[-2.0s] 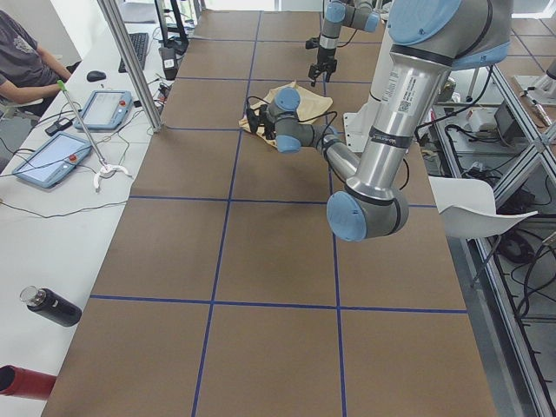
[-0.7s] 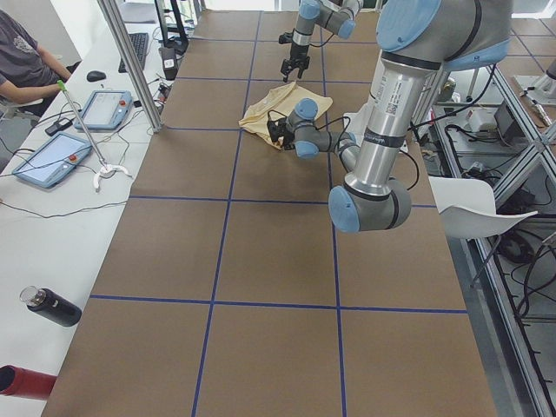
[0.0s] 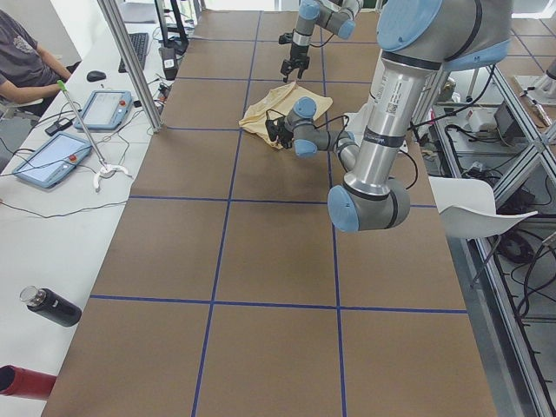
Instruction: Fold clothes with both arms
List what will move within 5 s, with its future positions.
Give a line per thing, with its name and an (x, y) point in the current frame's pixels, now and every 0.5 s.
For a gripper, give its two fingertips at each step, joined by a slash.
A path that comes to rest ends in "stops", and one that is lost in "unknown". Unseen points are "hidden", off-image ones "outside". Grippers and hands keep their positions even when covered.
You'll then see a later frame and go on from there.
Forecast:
yellow shirt: (286, 113) (277, 122) (267, 129) stops
robot's left gripper: (278, 142)/(278, 142) (251, 146)/(251, 146) (217, 141)/(217, 141) (205, 137)/(206, 130) (209, 138)/(210, 130) (215, 140)/(216, 132) stops
robot's right gripper: (285, 83)/(298, 79) (285, 84)/(298, 80) (283, 87)/(296, 83) (281, 92)/(294, 88) (285, 97)/(298, 93) (296, 105)/(310, 101) (298, 109)/(311, 105) (297, 111)/(309, 107) (297, 112)/(308, 108) (297, 113)/(308, 109) (300, 113)/(304, 111)

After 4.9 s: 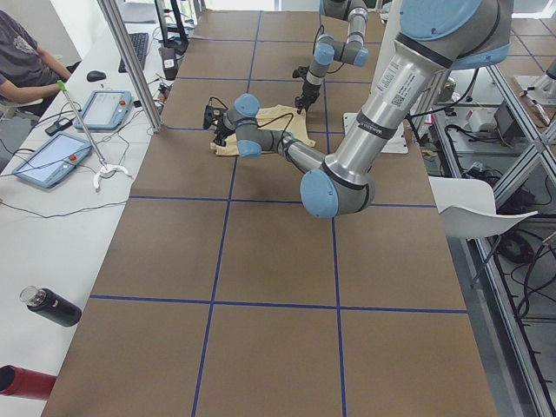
robot's left gripper: (215, 142)/(216, 134) (215, 142)/(216, 134) (236, 141)/(235, 133) (287, 143)/(284, 135) (313, 147)/(310, 140) (317, 149)/(314, 142) (317, 149)/(315, 144) (317, 144)/(316, 144) (319, 127)/(319, 127) (287, 117)/(287, 116) (246, 130)/(246, 130)
robot's right gripper: (298, 113)/(306, 110) (301, 112)/(302, 111) (306, 111)/(306, 111) (314, 109)/(314, 109) (315, 109)/(315, 109) (315, 109)/(316, 109) (315, 109)/(316, 109) (315, 109)/(316, 109) (315, 104)/(315, 104) (286, 93)/(286, 93) (258, 99)/(258, 99)

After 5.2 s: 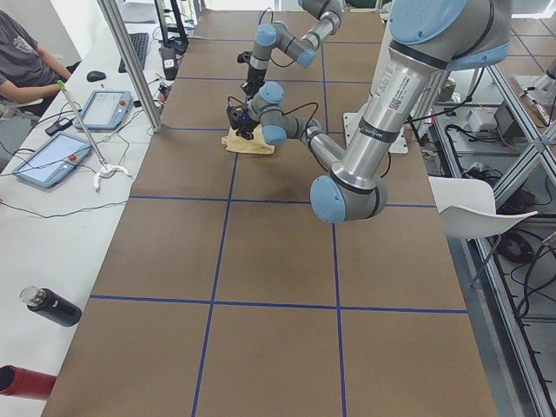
robot's left gripper: (237, 134)/(237, 134) (217, 140)/(217, 139) (197, 149)/(195, 131) (181, 167)/(187, 147) (161, 206)/(176, 187) (151, 242)/(172, 223) (171, 260)/(191, 238) (185, 256)/(203, 233) (186, 257)/(203, 234) (186, 262)/(202, 237) (186, 267)/(202, 242)
robot's right gripper: (250, 102)/(250, 102) (229, 108)/(231, 107) (207, 92)/(217, 87) (210, 68)/(218, 60) (220, 39)/(223, 30) (234, 21)/(234, 13) (245, 15)/(245, 8) (249, 14)/(248, 6) (255, 13)/(254, 5) (257, 15)/(256, 7) (257, 17)/(256, 9)

